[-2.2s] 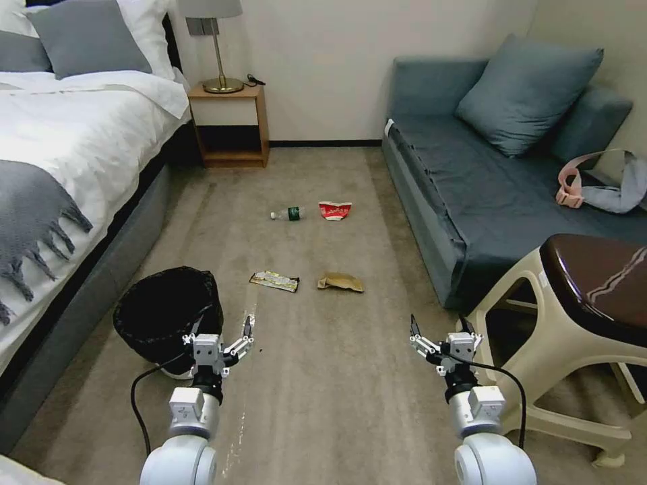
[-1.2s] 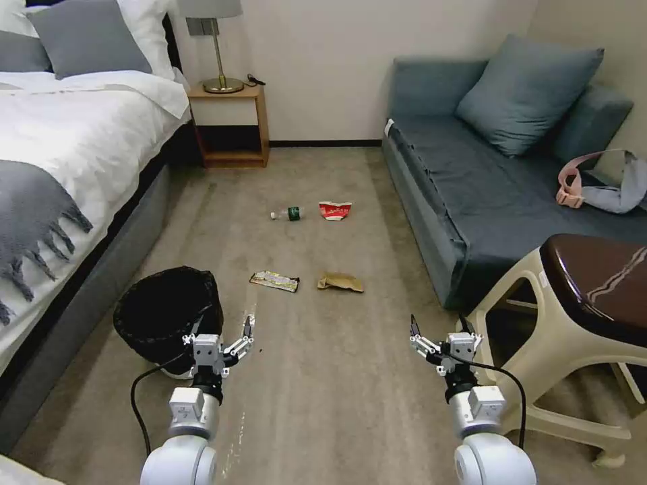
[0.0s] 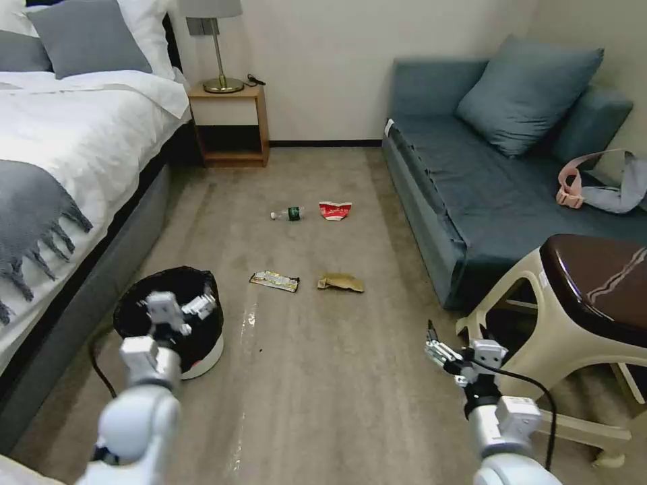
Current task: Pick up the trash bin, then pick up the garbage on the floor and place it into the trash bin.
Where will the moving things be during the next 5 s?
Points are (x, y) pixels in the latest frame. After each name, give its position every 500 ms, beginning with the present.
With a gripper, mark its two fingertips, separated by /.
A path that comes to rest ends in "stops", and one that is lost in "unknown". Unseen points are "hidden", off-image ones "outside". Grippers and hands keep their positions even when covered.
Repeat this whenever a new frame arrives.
trash bin with black liner: (170, 321) (170, 321) (170, 321) (170, 321) (170, 321) (170, 321) (169, 321) (158, 318) (135, 310) (131, 298) (127, 286)
robot's left gripper: (165, 289)/(212, 286) (105, 227)/(157, 219) (84, 266)/(128, 254) (66, 306)/(111, 294) (105, 312)/(142, 302) (101, 319)/(135, 310) (121, 318)/(134, 315) (109, 315)/(113, 315) (79, 293)/(82, 292) (68, 270)/(70, 270) (69, 266)/(71, 266)
robot's right gripper: (480, 328)/(430, 324) (492, 341)/(440, 332) (480, 337)/(431, 328) (469, 325)/(424, 318) (468, 319)/(423, 311) (458, 315)/(417, 304) (454, 313)/(413, 303) (455, 318)/(414, 308) (456, 315)/(413, 307) (447, 316)/(406, 310) (441, 315)/(402, 309)

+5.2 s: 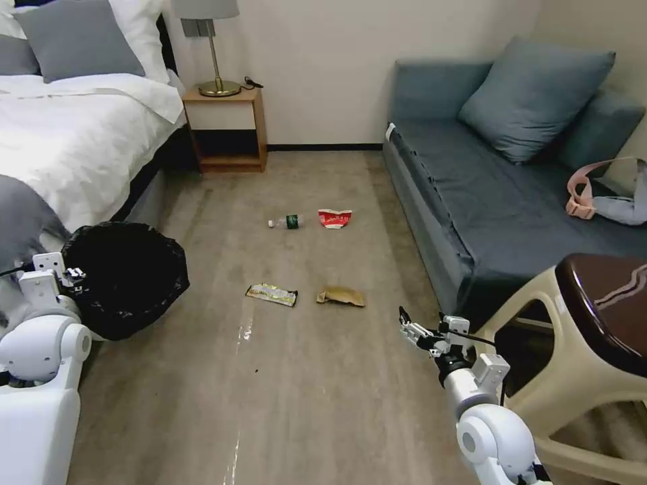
trash bin with black liner: (125, 281) (122, 281) (122, 276) (127, 270) (130, 268) (131, 270) (135, 268) (146, 264) (150, 265) (155, 270) (156, 273)
silver and yellow wrapper: (272, 294) (270, 310) (267, 329) (262, 358) (257, 392) (253, 420) (252, 426) stops
crumpled brown paper: (341, 296) (342, 312) (343, 332) (345, 363) (347, 397) (349, 426) (350, 432) stops
plastic bottle with green label: (286, 221) (286, 231) (284, 243) (282, 259) (279, 277) (278, 292) stops
flattened red and white paper cup: (335, 218) (336, 227) (337, 238) (337, 255) (337, 273) (339, 287) stops
robot's left gripper: (65, 265)/(67, 265) (61, 265)/(64, 265) (63, 262)/(65, 261) (70, 254)/(73, 254) (72, 257)/(74, 256) (76, 257)/(78, 257) (80, 256)/(82, 255) (88, 251)/(90, 251) (93, 252)/(95, 251) (99, 259)/(101, 259) (100, 263)/(102, 262)
robot's right gripper: (441, 316)/(401, 310) (440, 318)/(401, 312) (437, 320)/(399, 315) (432, 323)/(394, 319) (419, 330)/(381, 327) (396, 331)/(359, 334) (338, 344)/(309, 365) (269, 360)/(247, 393) (252, 409)/(237, 450) (267, 411)/(255, 451) (275, 414)/(264, 453)

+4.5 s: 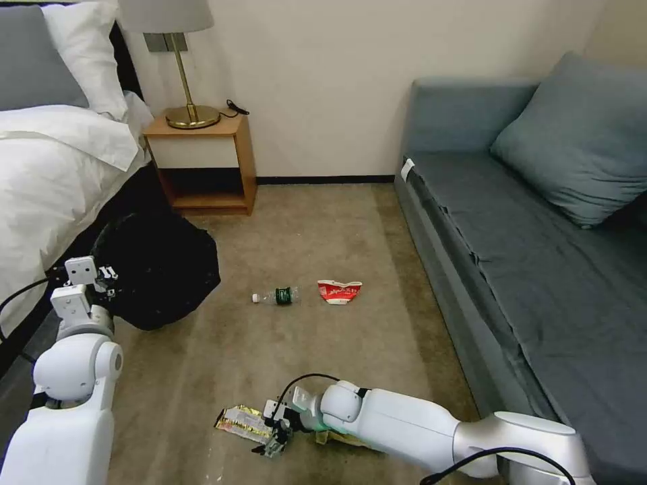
trash bin with black liner: (155, 270) (156, 273) (158, 273) (158, 271) (155, 276) (153, 287) (170, 288) (182, 286) (181, 284) (174, 285) (171, 286)
silver and yellow wrapper: (252, 426) (252, 426) (251, 426) (259, 410) (252, 389) (253, 309) (220, 237) (186, 255) (187, 276) (183, 303) (181, 314)
robot's left gripper: (99, 259)/(101, 259) (100, 263)/(102, 262) (101, 264)/(103, 263) (102, 261)/(104, 261) (100, 266)/(102, 265) (97, 277)/(99, 277) (115, 278)/(117, 278) (130, 277)/(132, 277) (129, 274)/(131, 274) (124, 274)/(126, 274) (117, 278)/(119, 278)
robot's right gripper: (267, 411)/(255, 451) (275, 414)/(264, 453) (281, 414)/(272, 449) (278, 421)/(274, 437) (270, 401)/(270, 401) (265, 320)/(265, 320) (237, 253)/(237, 254) (197, 273)/(197, 273) (209, 284)/(201, 290) (225, 289)/(203, 311) (309, 336)/(290, 366)

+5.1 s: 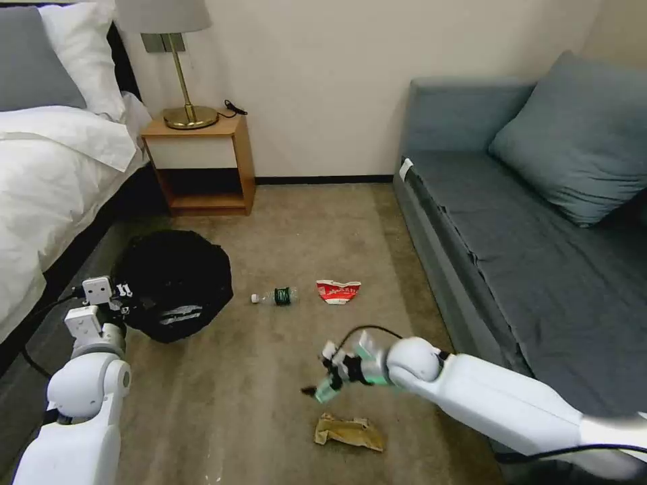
trash bin with black liner: (171, 286) (179, 287) (183, 286) (178, 288) (176, 290) (176, 299) (184, 298) (191, 298) (188, 295) (179, 304) (173, 308)
silver and yellow wrapper: (181, 314) (188, 315) (192, 314) (187, 316) (185, 318) (184, 327) (192, 327) (199, 326) (196, 324) (187, 332) (181, 335)
crumpled brown paper: (350, 432) (350, 432) (350, 432) (349, 432) (335, 416) (286, 345) (217, 295) (200, 275) (195, 273) (185, 325) (180, 328)
robot's left gripper: (118, 277)/(120, 276) (126, 278)/(128, 278) (131, 275)/(133, 275) (126, 278)/(128, 278) (126, 279)/(128, 279) (125, 290)/(127, 289) (132, 289)/(134, 289) (141, 287)/(142, 287) (138, 283)/(140, 283) (129, 294)/(131, 293) (117, 295)/(118, 295)
robot's right gripper: (321, 357)/(304, 390) (330, 398)/(318, 438) (344, 413)/(335, 449) (343, 426)/(339, 440) (336, 427)/(336, 427) (287, 326)/(287, 326) (180, 269)/(180, 269) (200, 270)/(199, 270) (196, 266)/(178, 282) (230, 250)/(198, 275) (318, 267)/(285, 278)

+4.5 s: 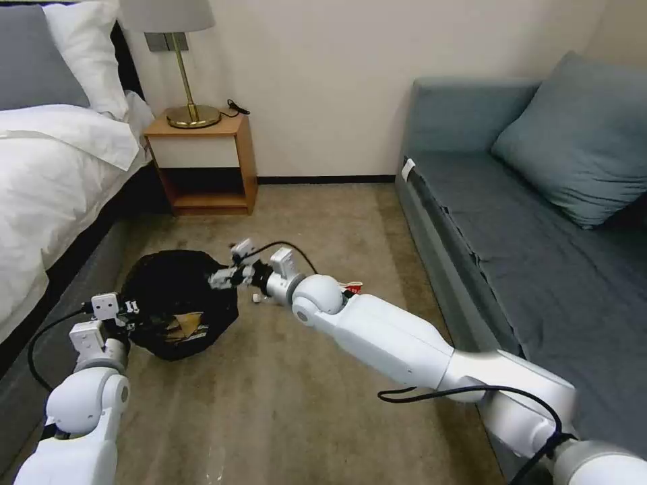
trash bin with black liner: (179, 304) (173, 308) (168, 311) (166, 312) (165, 311) (165, 310) (166, 311) (168, 309) (172, 309) stops
silver and yellow wrapper: (187, 332) (181, 335) (175, 337) (172, 338) (172, 337) (171, 337) (172, 337) (176, 335) (181, 335) (183, 337) (182, 340)
crumpled brown paper: (185, 325) (180, 328) (176, 330) (173, 331) (173, 330) (172, 330) (174, 330) (177, 328) (182, 327) stops
plastic bottle with green label: (277, 296) (277, 300) (276, 304) (274, 320) (271, 346) (268, 371) (265, 398) stops
flattened red and white paper cup: (339, 291) (339, 295) (340, 299) (341, 315) (342, 340) (343, 365) (346, 392) stops
robot's left gripper: (129, 294)/(131, 293) (117, 295)/(118, 295) (116, 300)/(118, 300) (115, 300)/(116, 299) (116, 297)/(118, 297) (114, 299)/(115, 298) (116, 302)/(118, 301) (117, 297)/(119, 297) (121, 300)/(122, 299) (126, 302)/(128, 302) (124, 307)/(126, 306)
robot's right gripper: (230, 250)/(198, 275) (318, 267)/(285, 278) (333, 272)/(301, 281) (334, 273)/(303, 283) (331, 276)/(300, 289) (324, 282)/(294, 296) (314, 299)/(286, 318) (269, 341)/(255, 376) (277, 372)/(270, 407) (280, 382)/(272, 417) (280, 390)/(273, 421)

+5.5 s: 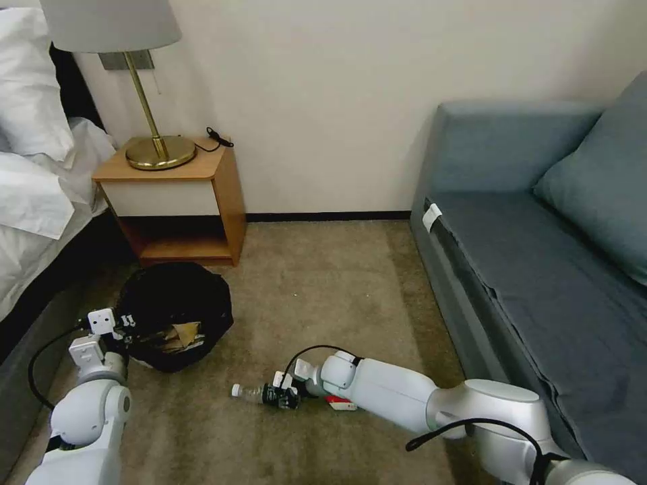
trash bin with black liner: (174, 316) (175, 317) (176, 317) (183, 306) stops
silver and yellow wrapper: (181, 344) (182, 344) (183, 344) (189, 333) stops
crumpled brown paper: (182, 334) (182, 335) (183, 336) (190, 325) stops
plastic bottle with green label: (265, 395) (252, 332) (240, 269) (174, 264) (193, 286) (165, 323) stops
flattened red and white paper cup: (347, 394) (347, 394) (347, 394) (347, 394) (347, 394) (347, 394) (347, 394) (347, 394) (346, 395) (343, 393) (293, 325)
robot's left gripper: (123, 309)/(125, 308) (117, 309)/(119, 309) (125, 311)/(126, 310) (134, 296)/(135, 296) (134, 295)/(136, 295) (136, 296)/(138, 295) (127, 299)/(128, 298) (129, 299)/(131, 299) (131, 300)/(133, 299) (133, 302)/(134, 302) (132, 296)/(134, 296)
robot's right gripper: (277, 393)/(274, 404) (277, 346)/(274, 353) (263, 272)/(258, 278) (190, 274)/(184, 280) (208, 285)/(192, 301) (242, 279)/(219, 307) (318, 340)/(304, 372) (341, 369)/(329, 400) (344, 386)/(338, 403) (339, 391)/(339, 391) (291, 330)/(291, 330)

